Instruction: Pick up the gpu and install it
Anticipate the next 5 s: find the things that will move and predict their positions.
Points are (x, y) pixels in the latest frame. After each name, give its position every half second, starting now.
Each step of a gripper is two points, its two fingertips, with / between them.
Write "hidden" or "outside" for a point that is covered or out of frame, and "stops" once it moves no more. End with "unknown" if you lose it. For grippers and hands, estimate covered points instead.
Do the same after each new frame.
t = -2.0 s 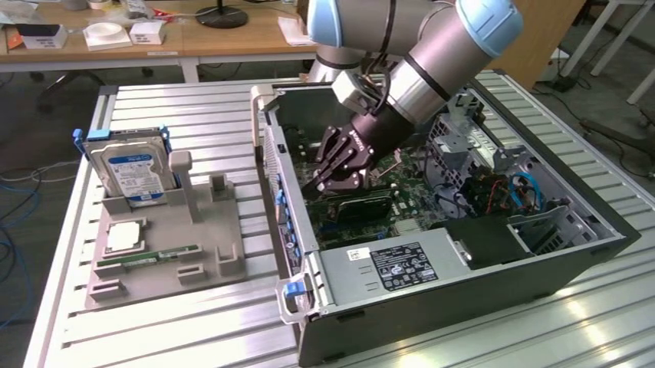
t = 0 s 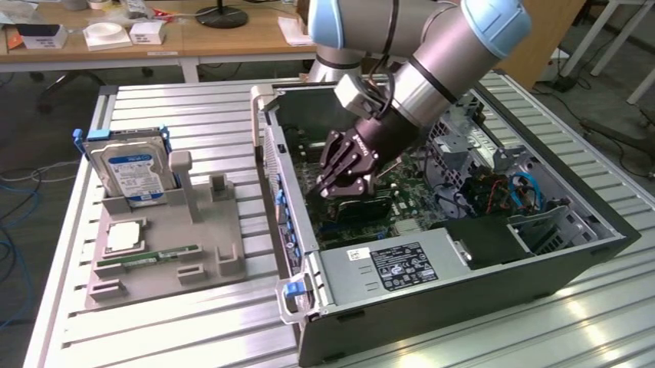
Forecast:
gripper: (313, 203)/(313, 203) (313, 207)/(313, 207) (307, 210)/(307, 210) (306, 211)/(306, 211) (305, 210)/(305, 210) (305, 210)/(305, 210) (305, 218)/(305, 218) (308, 224)/(308, 224) (309, 228)/(309, 228) (315, 228)/(315, 228) (317, 227)/(317, 227)

